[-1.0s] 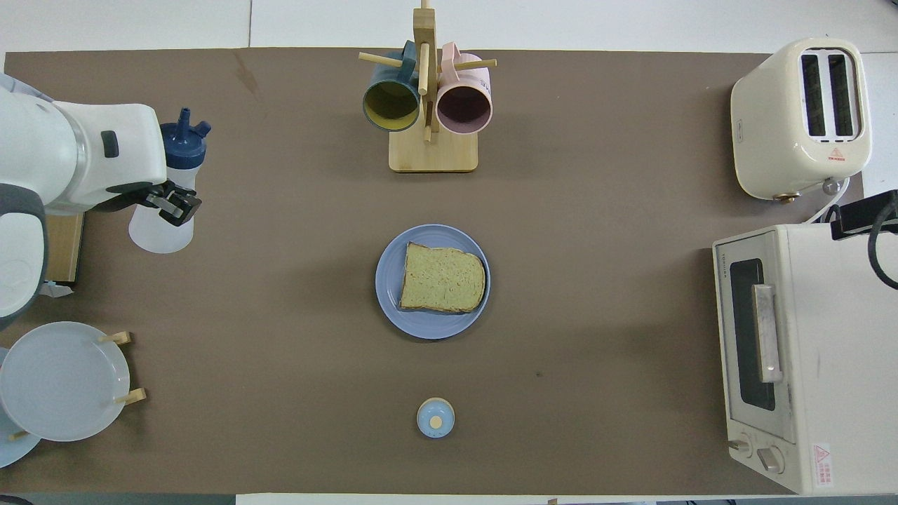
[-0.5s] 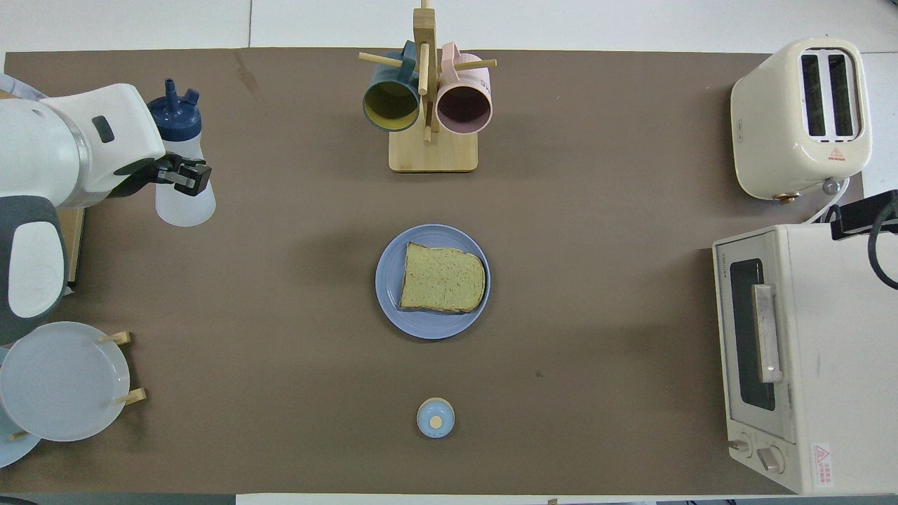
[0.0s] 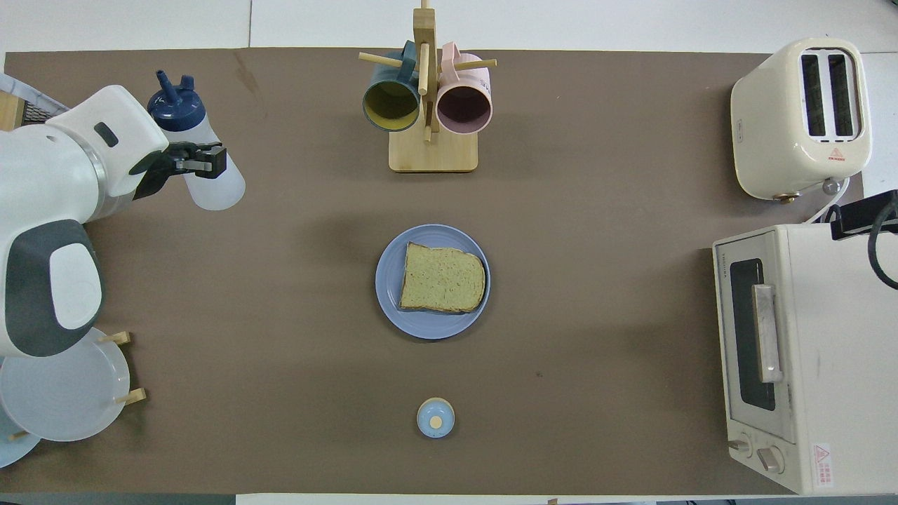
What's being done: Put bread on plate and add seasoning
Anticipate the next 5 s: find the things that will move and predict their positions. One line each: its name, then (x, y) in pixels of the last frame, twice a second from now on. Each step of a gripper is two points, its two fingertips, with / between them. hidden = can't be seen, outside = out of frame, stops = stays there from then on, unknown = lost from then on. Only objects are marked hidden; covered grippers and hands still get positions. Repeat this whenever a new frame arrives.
translucent seasoning bottle with blue cap: (199, 147) (210, 150) (224, 149) (238, 153) (259, 159) (266, 159) (266, 159) (255, 160) stops
robot's left gripper: (217, 147)/(193, 143) (226, 146)/(204, 145) (236, 142)/(215, 142) (249, 145)/(229, 145) (268, 150)/(249, 149) (280, 154)/(258, 151) (281, 153)/(256, 149) (276, 154)/(239, 147) (282, 158)/(231, 149) (284, 168)/(235, 159) (280, 178)/(231, 170)

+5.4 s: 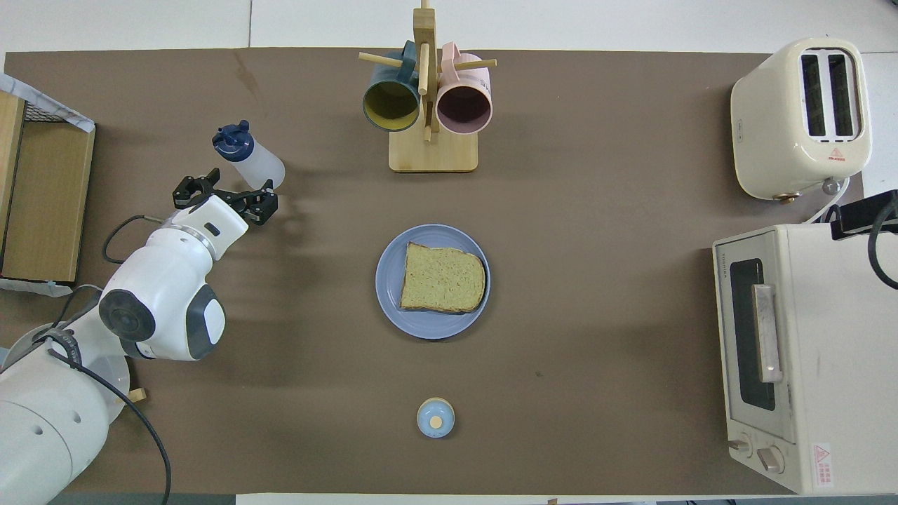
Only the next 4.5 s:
robot's left gripper: (267, 181)/(218, 171) (270, 190)/(221, 179) (266, 203)/(216, 191) (256, 210)/(203, 197) (241, 217)/(185, 203) (220, 219)/(159, 203) (179, 220)/(110, 204) (141, 218)/(64, 202) (117, 239)/(36, 229) (120, 218)/(41, 211)

